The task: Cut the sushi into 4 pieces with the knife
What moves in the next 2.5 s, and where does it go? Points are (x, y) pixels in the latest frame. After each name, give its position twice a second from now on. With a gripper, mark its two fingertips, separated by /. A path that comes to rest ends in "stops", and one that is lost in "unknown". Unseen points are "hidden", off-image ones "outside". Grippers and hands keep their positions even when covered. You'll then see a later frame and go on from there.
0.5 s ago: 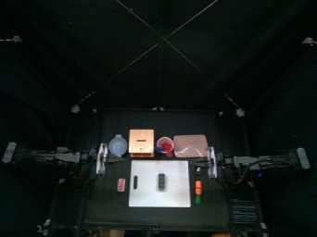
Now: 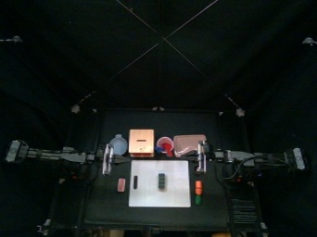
robot's right gripper: (182, 157)/(182, 156) (171, 154)/(171, 154) (169, 159)/(169, 146) (169, 163)/(167, 151) (168, 159)/(166, 148) (169, 156)/(167, 146)

